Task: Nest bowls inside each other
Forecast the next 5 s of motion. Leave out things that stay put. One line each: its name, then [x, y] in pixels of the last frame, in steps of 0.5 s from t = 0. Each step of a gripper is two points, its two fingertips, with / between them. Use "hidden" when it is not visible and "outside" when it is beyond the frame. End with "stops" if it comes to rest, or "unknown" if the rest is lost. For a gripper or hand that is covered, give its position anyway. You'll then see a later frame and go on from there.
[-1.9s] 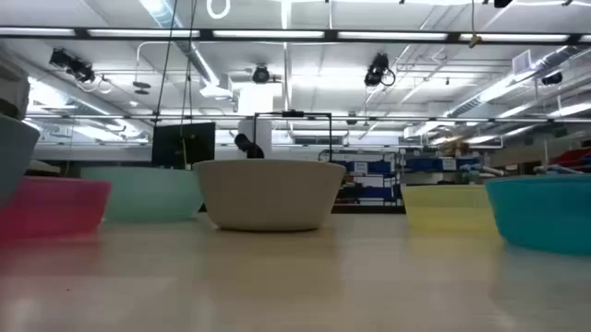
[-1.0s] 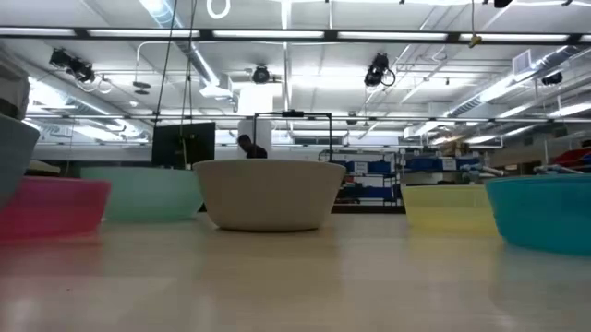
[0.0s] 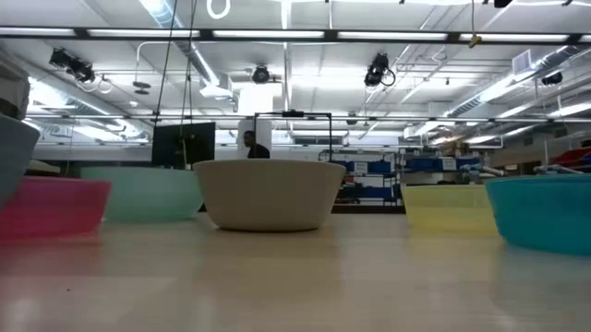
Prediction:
robot's left gripper: outside outside outside outside outside outside [189, 56]/[185, 43] [139, 88]/[126, 83] [147, 105]/[135, 101] stops
robot's right gripper: outside outside outside outside outside outside [343, 36]/[346, 41] [344, 74]/[348, 76] [340, 117]/[348, 120] [319, 156]/[330, 160] [317, 174]/[329, 177]

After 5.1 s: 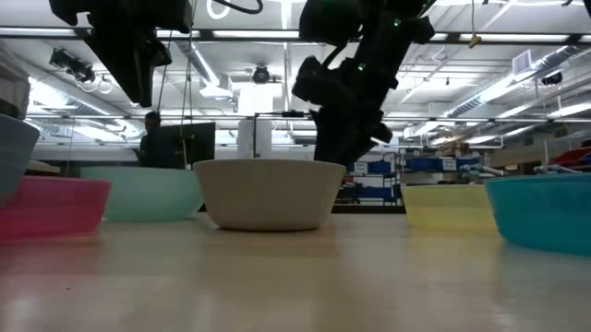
beige bowl: [270, 195] [272, 195] [251, 114] [214, 136] [177, 157] [162, 170] [163, 177] [164, 184] stops
translucent green bowl: [146, 194] [146, 194] [146, 194] [149, 193] [152, 193] [156, 193] [160, 193] stops
robot's left gripper: [148, 105]/[140, 101] [152, 104]/[144, 99] [172, 71]/[167, 63] outside outside outside outside outside outside stops
robot's right gripper: [315, 178]/[328, 181] [310, 201]/[317, 202] [275, 116]/[275, 116] [206, 104]/[206, 104] [186, 141]/[186, 141] [191, 128]/[201, 132] [261, 181]/[268, 182] [266, 172]/[273, 173] [264, 172]/[271, 172] [265, 182]/[272, 181] [274, 195]/[281, 193]

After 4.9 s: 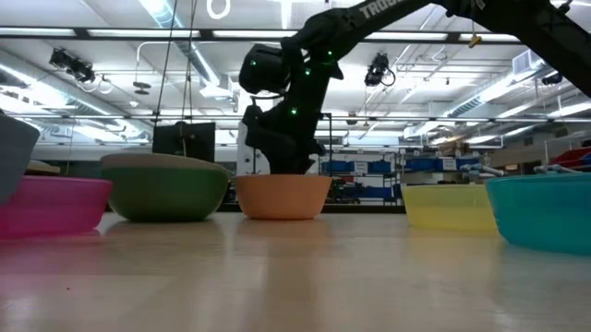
orange bowl: [282, 196] [282, 196] [282, 196] [295, 184] [232, 102] [184, 85] [178, 90] [166, 164] [167, 183] stops
robot's right gripper: [273, 200]/[280, 198] [259, 133]/[266, 139] [260, 189]/[271, 189] [278, 202]/[278, 201] [211, 84]/[211, 84] [163, 62]/[163, 63] [157, 67]/[158, 67] [148, 82]/[156, 88] [153, 51]/[162, 59] outside/[162, 6] [175, 22]/[182, 34]

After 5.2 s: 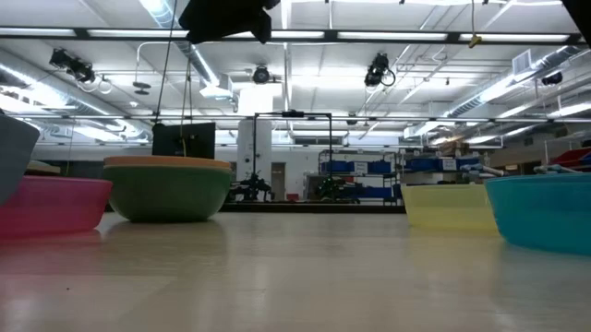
robot's left gripper: outside outside outside [195, 15]/[196, 8] [181, 25]/[180, 16] [174, 4]/outside outside outside outside outside outside
robot's right gripper: [183, 25]/[188, 36] [224, 127]/[228, 134] [136, 14]/[146, 47] [122, 6]/[143, 50] outside/[96, 32] [25, 66]/[61, 110] [20, 68]/[57, 111] [25, 81]/[63, 121] [30, 86]/[68, 123] [21, 68]/[59, 103] outside/[17, 22]

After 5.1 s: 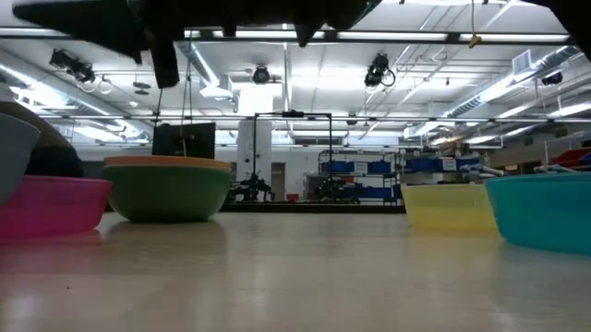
grey-blue bowl: [9, 160] [9, 160] [9, 160] [9, 160] [9, 160] [9, 160] [9, 160] [9, 160] [9, 160] [9, 155] [7, 146]
robot's right gripper: outside/[10, 3] [1, 14]/[35, 48] [32, 85]/[69, 124] [22, 77]/[64, 125] [163, 132]/[186, 150] outside/[316, 1] outside [344, 3]/[349, 11] [348, 11]/[354, 20] stops

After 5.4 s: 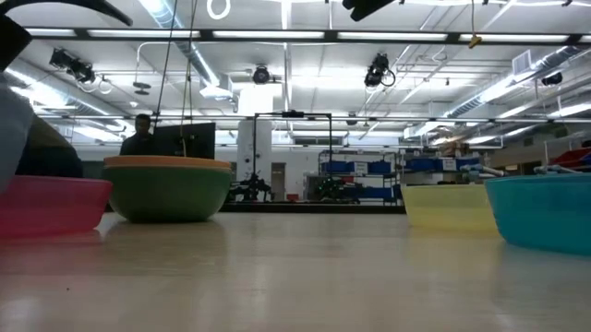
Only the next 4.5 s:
grey-blue bowl: [6, 138] hidden hidden hidden [163, 125] [164, 166] [171, 174] stops
robot's left gripper: outside outside outside [145, 63]/[146, 63] [141, 109]/[142, 109] [140, 128]/[145, 129] [157, 102]/[168, 100] outside outside outside
robot's right gripper: [346, 8]/[352, 18] [342, 4]/[348, 15] [340, 4]/[347, 14] outside/[340, 8] outside/[339, 6] outside/[339, 6] [367, 36]/[374, 42] [391, 145]/[402, 152] [426, 189]/[437, 193] [417, 213]/[425, 218]

